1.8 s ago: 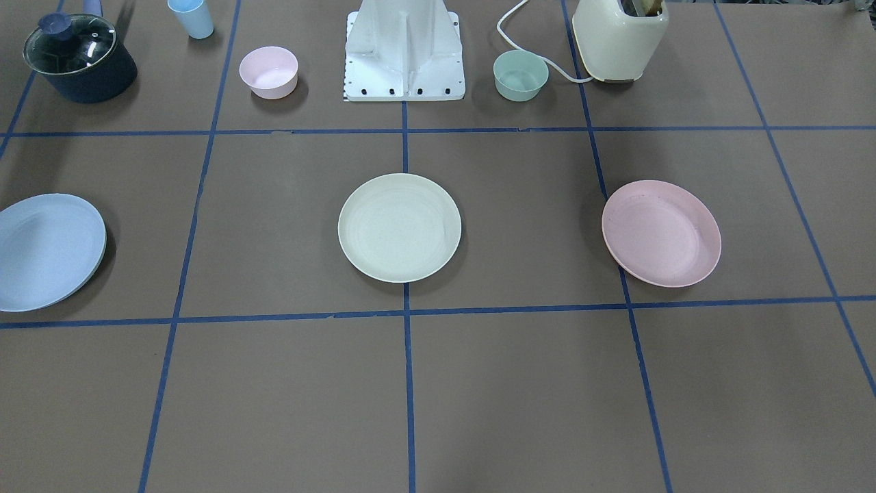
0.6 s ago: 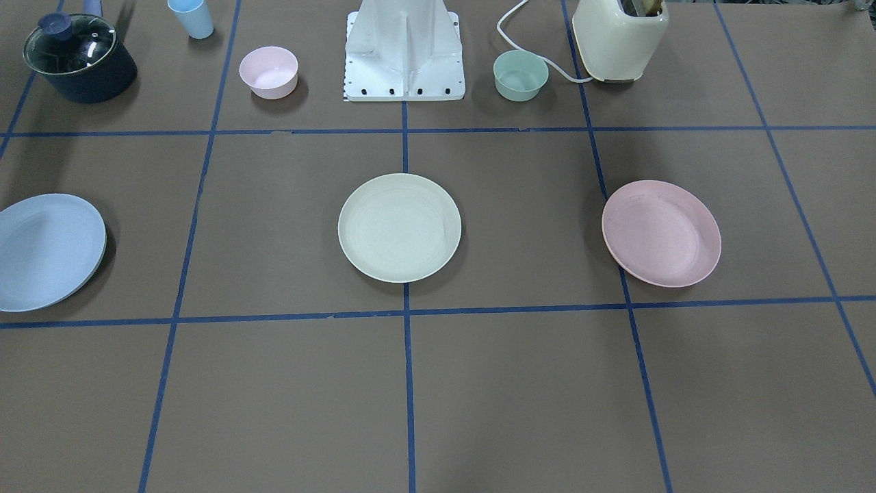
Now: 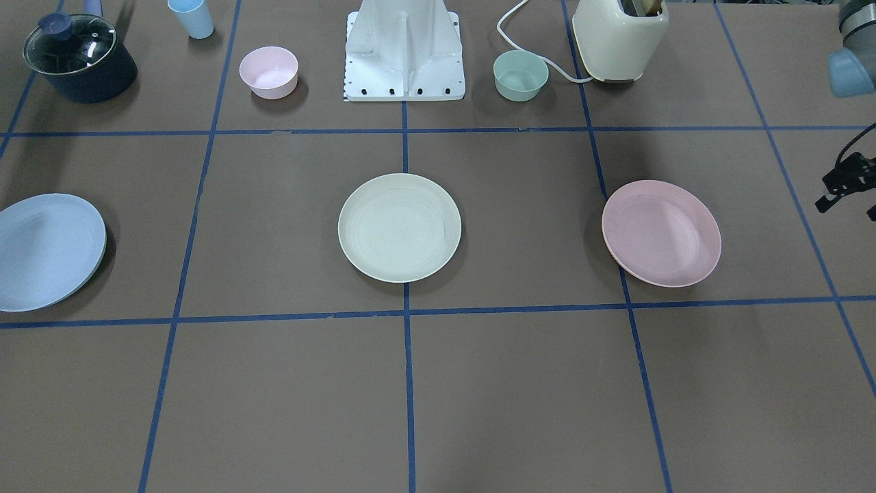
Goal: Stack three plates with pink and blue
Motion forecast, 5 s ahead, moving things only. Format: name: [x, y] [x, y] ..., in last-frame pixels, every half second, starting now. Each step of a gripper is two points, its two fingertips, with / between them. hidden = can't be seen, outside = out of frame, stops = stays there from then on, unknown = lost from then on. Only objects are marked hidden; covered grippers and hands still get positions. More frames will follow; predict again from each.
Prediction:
pink plate: [661, 233] [661, 233] [661, 233] [661, 233] [659, 226] [656, 218] [649, 211] [580, 220] [510, 229] [470, 233] [462, 234]
robot's left gripper: [870, 219]/[821, 211] [770, 208]/[733, 203] [739, 221]/[706, 218] [721, 225]/[694, 222] [705, 223]/[700, 222] [702, 214]/[700, 214] [702, 209]/[700, 208] [610, 223]/[608, 224] [542, 217]/[540, 217] [523, 218]/[521, 219] [520, 218]/[518, 218]

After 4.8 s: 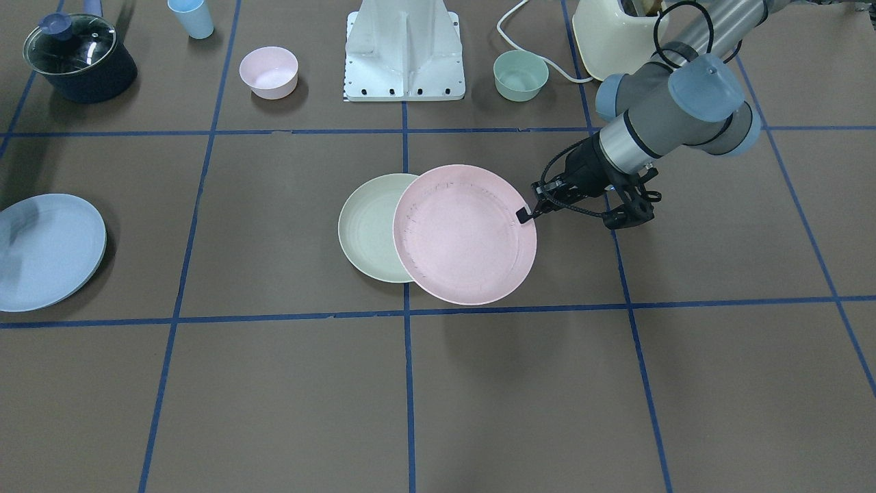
pink plate: [464, 234] [458, 233] [444, 226] [418, 208] [411, 213] [404, 219] [397, 225] stops
light blue plate: [41, 252] [48, 241] [51, 231] [45, 225] [49, 225] [53, 225] [64, 225] [201, 225] [338, 226] [389, 219] [398, 219]
robot's left gripper: [520, 218]/[519, 218] [521, 218]/[519, 218] [498, 213]/[496, 213] [470, 193]/[468, 193] [454, 189]/[452, 189] [451, 199]/[448, 199] [482, 208]/[447, 209] [517, 207]/[474, 203] [569, 209]/[524, 203] [578, 210]/[533, 203] [580, 210]/[535, 204]
robot's right gripper: outside outside outside outside outside outside outside [125, 231]/[123, 232] [283, 224]/[281, 224] [335, 214]/[333, 214] [347, 212]/[331, 214]

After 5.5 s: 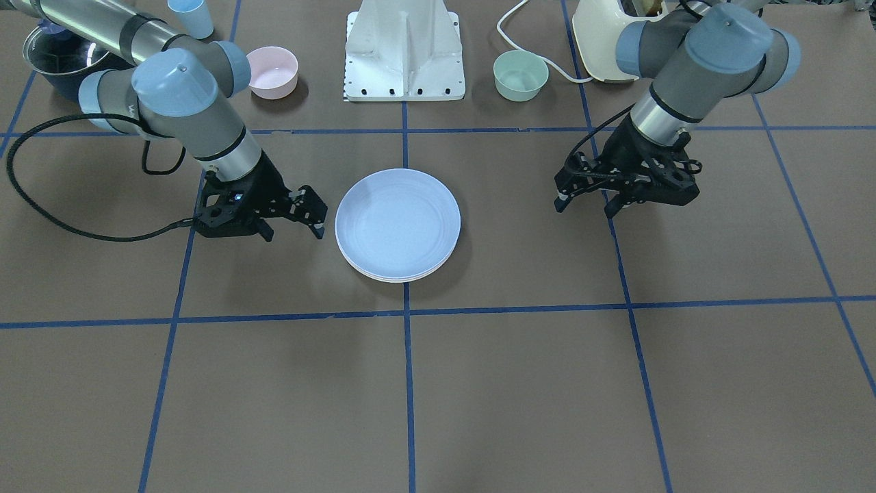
robot's left gripper: [608, 215]/[562, 208] [748, 216]/[695, 206] outside/[822, 185] outside/[857, 186] outside outside outside outside outside outside outside
robot's right gripper: [315, 236]/[268, 238] [196, 264]/[141, 269] [38, 246]/outside outside outside outside outside outside stops

